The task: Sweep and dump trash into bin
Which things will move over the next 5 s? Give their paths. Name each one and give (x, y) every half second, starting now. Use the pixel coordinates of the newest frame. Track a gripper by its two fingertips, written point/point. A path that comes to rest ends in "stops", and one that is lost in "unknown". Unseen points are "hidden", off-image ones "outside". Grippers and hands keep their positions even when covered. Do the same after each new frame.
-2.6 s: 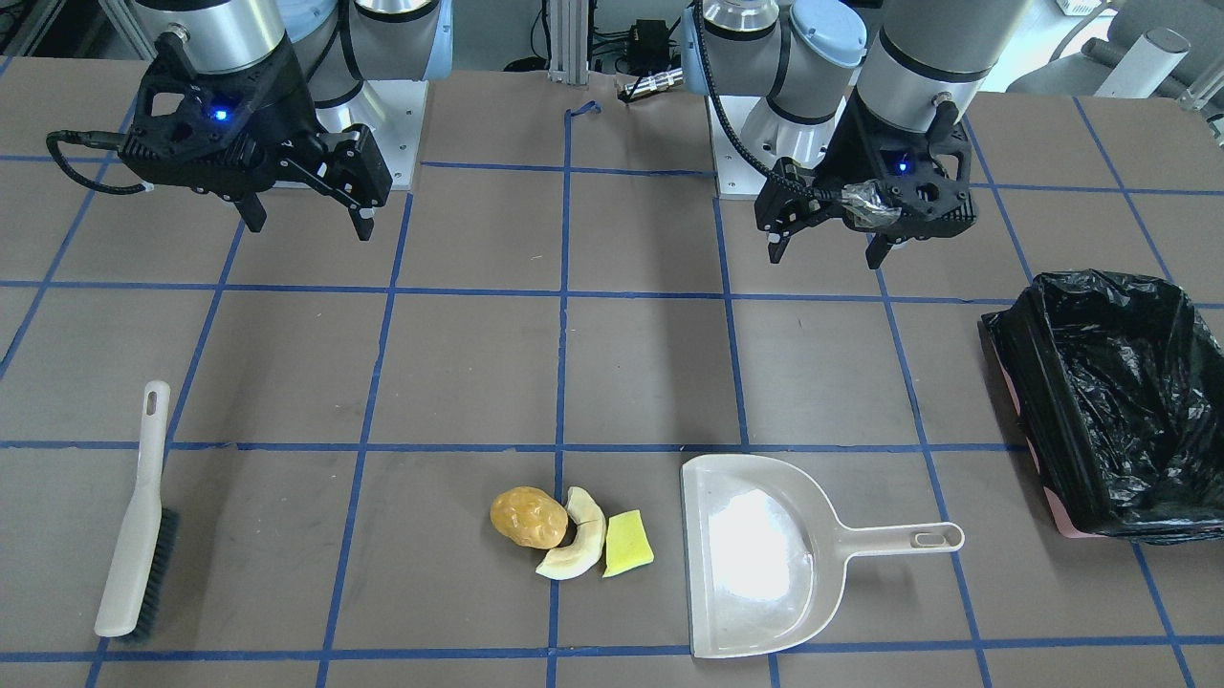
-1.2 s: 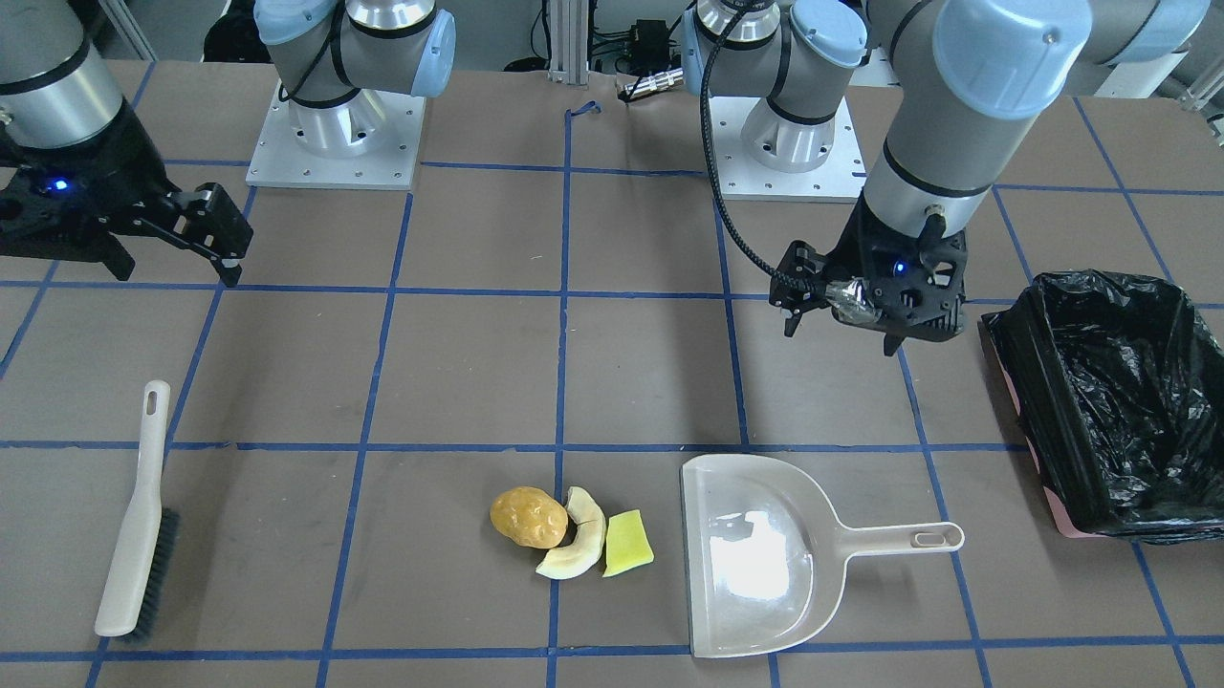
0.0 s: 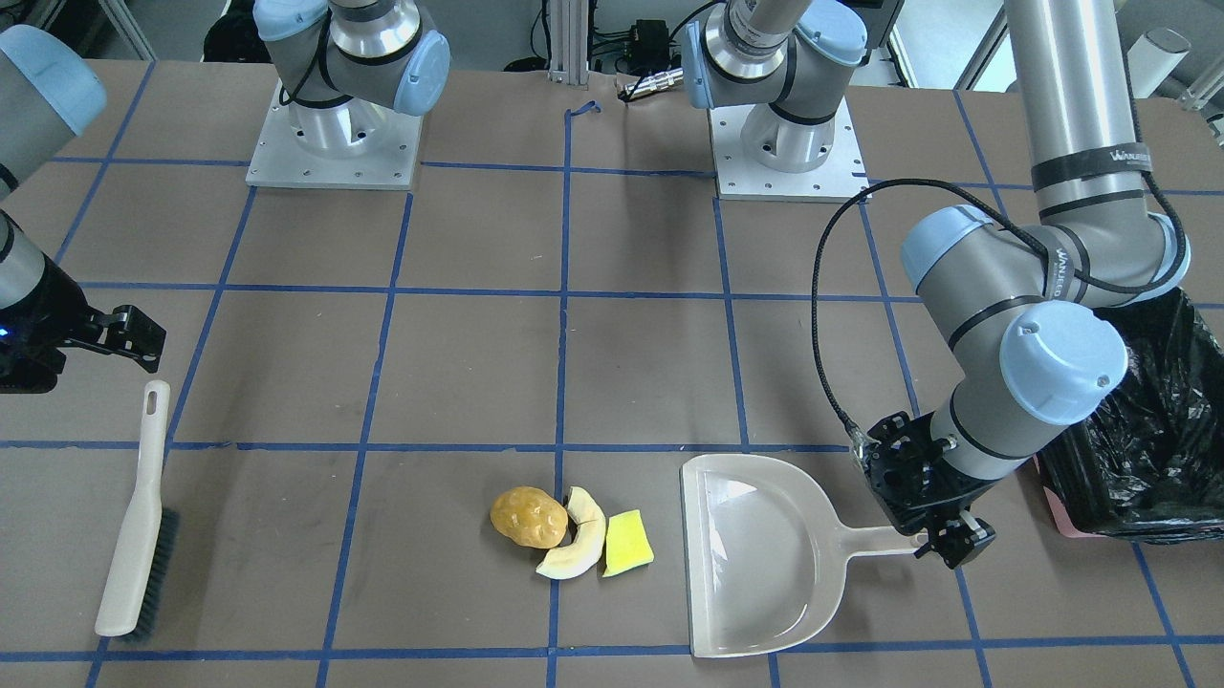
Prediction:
white hand brush: (140, 520) (140, 520) (140, 520) (140, 520) (140, 522) (140, 524) (140, 525) (190, 531) (243, 538) (307, 530) (382, 507)
robot's left gripper: (912, 548)/(865, 478) (897, 568)/(870, 494) (891, 575)/(869, 502) (888, 574)/(872, 520) (884, 563)/(876, 536) stops
robot's right gripper: (154, 366)/(66, 367) (167, 396)/(83, 403) (183, 412)/(104, 421) (184, 421)/(115, 428) (182, 424)/(122, 430) (181, 423)/(131, 428) (178, 424)/(137, 428) (166, 429)/(144, 431) (235, 439)/(213, 440) (367, 420)/(346, 419) (470, 386)/(450, 383)

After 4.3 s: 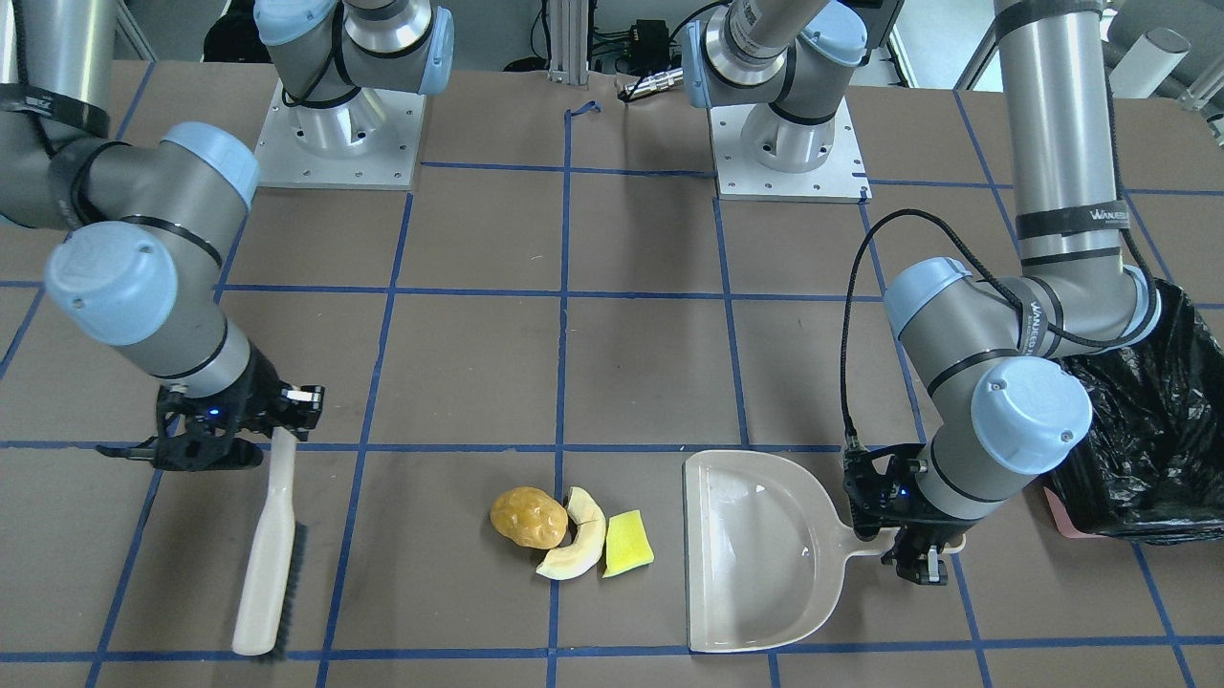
white hand brush: (272, 541) (347, 518) (422, 495) (490, 482) (540, 498) (587, 512) (633, 520) (682, 511) (731, 503) (736, 500) (725, 499)
brown potato: (528, 516) (528, 516) (528, 516) (540, 520) (589, 535) (635, 550) (677, 560) (713, 552) (748, 545) (755, 537) (752, 529)
pale melon slice: (578, 537) (578, 537) (578, 537) (588, 540) (630, 554) (673, 569) (713, 580) (740, 573) (766, 567) stops
yellow sponge piece: (627, 545) (627, 545) (627, 545) (637, 548) (676, 562) (719, 578) (758, 591) (776, 592) (795, 594) stops
robot's right gripper: (302, 433)/(280, 433) (433, 401)/(413, 398) (491, 376)/(472, 372) (526, 367)/(507, 364) (577, 384)/(558, 380) (625, 401)/(605, 397) (666, 412)/(646, 408) (715, 410)/(695, 406) (762, 388)/(742, 385) (790, 382)/(769, 379) (772, 380)/(751, 376)

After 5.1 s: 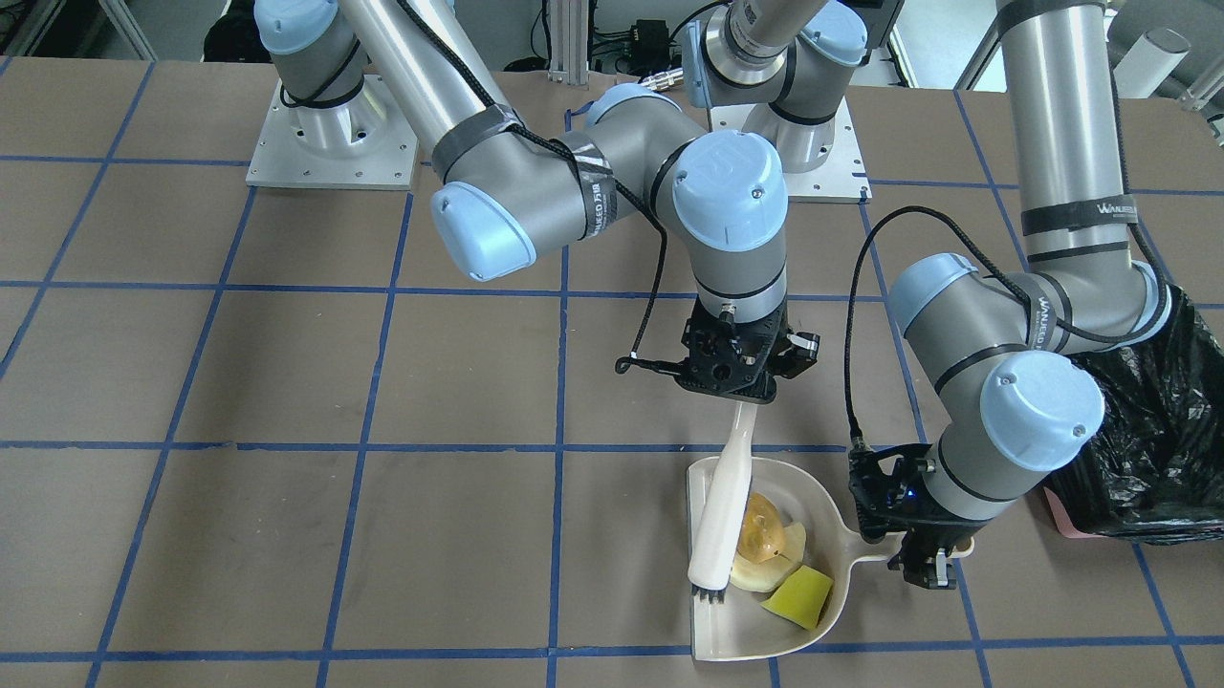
white hand brush: (723, 499) (535, 493) (347, 486) (223, 481) (155, 477) (126, 484) (122, 498) (124, 503) (130, 504) (136, 496) (142, 484)
white dustpan: (792, 556) (817, 532) (841, 508) (932, 457) (1083, 382) (1169, 334) (1210, 306) (1222, 303) (1222, 313) hidden hidden
brown potato: (752, 527) (779, 499) (807, 470) (905, 414) (1066, 333) (1155, 286) (1195, 264) (1161, 307) (1091, 384) (1073, 403) (1073, 403)
pale melon slice: (771, 562) (793, 539) (816, 517) (912, 465) (1074, 387) (1166, 344) (1210, 324) (1182, 369) (1119, 447) (1104, 466) (1104, 466)
yellow sponge piece: (799, 596) (829, 573) (858, 550) (960, 499) (1128, 422) hidden hidden hidden hidden hidden hidden
robot's left gripper: (889, 564)/(883, 536) (884, 565)/(878, 538) (908, 535)/(899, 507) (1039, 456)/(1027, 427) (1222, 374)/(1204, 348) outside outside outside outside outside outside
robot's right gripper: (762, 379)/(740, 375) (651, 381)/(628, 376) (431, 362)/(405, 359) (247, 349)/(222, 347) (188, 366)/(165, 365) (159, 386)/(136, 385) (163, 398)/(140, 398) (170, 407)/(148, 407) (174, 408)/(152, 408) (175, 407)/(153, 407) (182, 407)/(143, 406)

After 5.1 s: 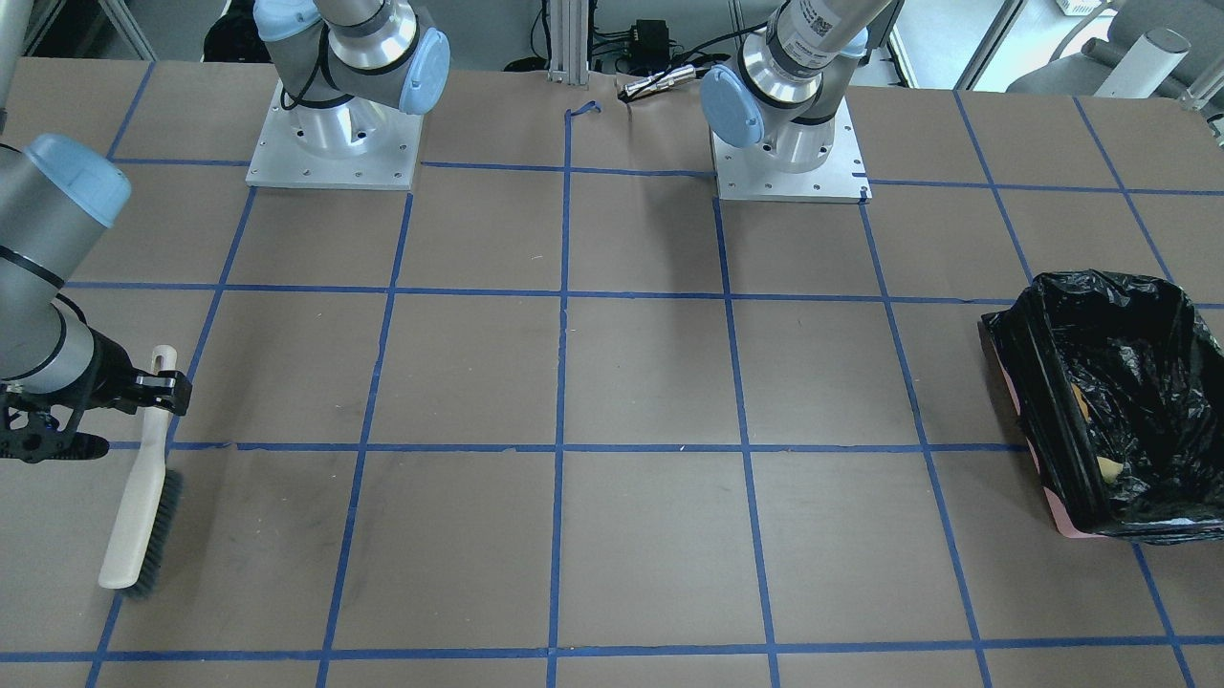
white dustpan: hidden hidden hidden hidden hidden (957, 527) (886, 550) (815, 573) (784, 574) (784, 560) (784, 547)
robot's left gripper: outside outside outside outside outside (1092, 551)/(1085, 524) (963, 570)/(949, 542) (896, 578)/(885, 551) (877, 573)/(869, 546) (871, 558)/(865, 531) (881, 555)/(876, 529)
robot's right gripper: (183, 407)/(140, 406) (168, 403)/(86, 399) (90, 356)/outside (195, 307)/(85, 300) (271, 299)/(164, 297) (316, 294)/(218, 297) stops

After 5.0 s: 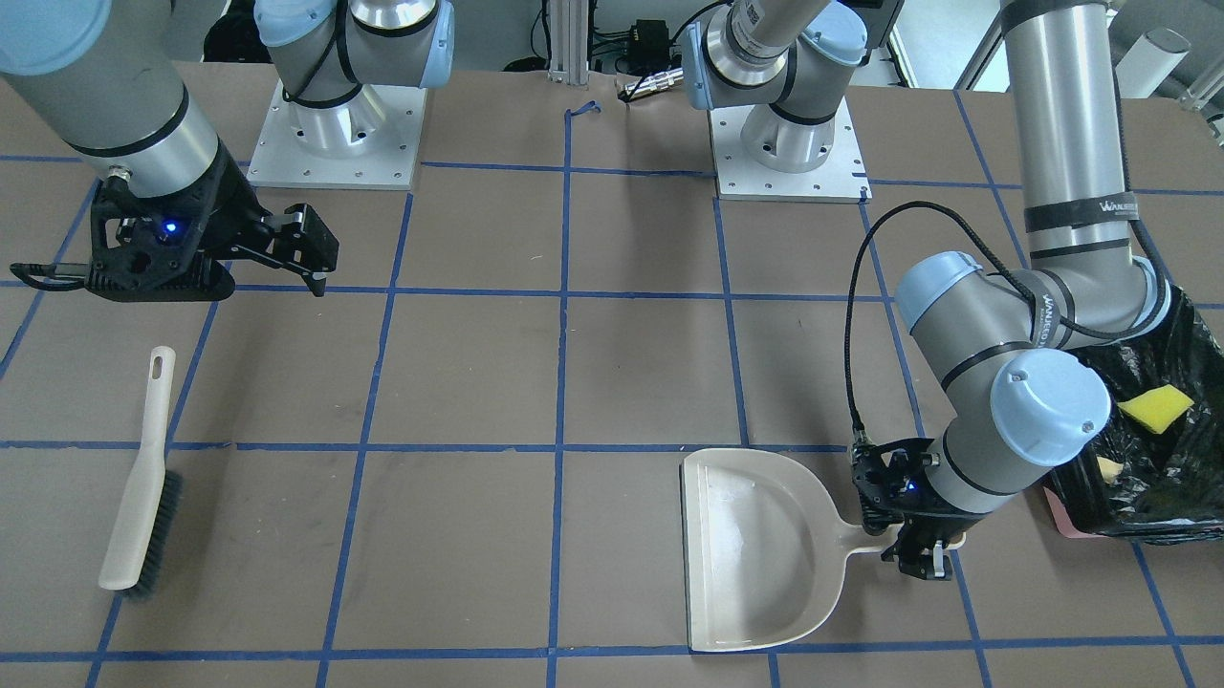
robot's left gripper: (881, 556)/(875, 529) (880, 554)/(874, 525) (888, 558)/(874, 502) (906, 479)/(878, 423) (931, 356)/(880, 305) (942, 282)/(860, 246) (910, 257)/(821, 248) (898, 262)/(806, 260) (913, 268)/(821, 271) (913, 272)/(822, 275) (908, 279)/(815, 277)
robot's right gripper: (319, 288)/(222, 290) (307, 283)/(209, 279) (306, 275)/(208, 271) (304, 268)/(205, 264) stops

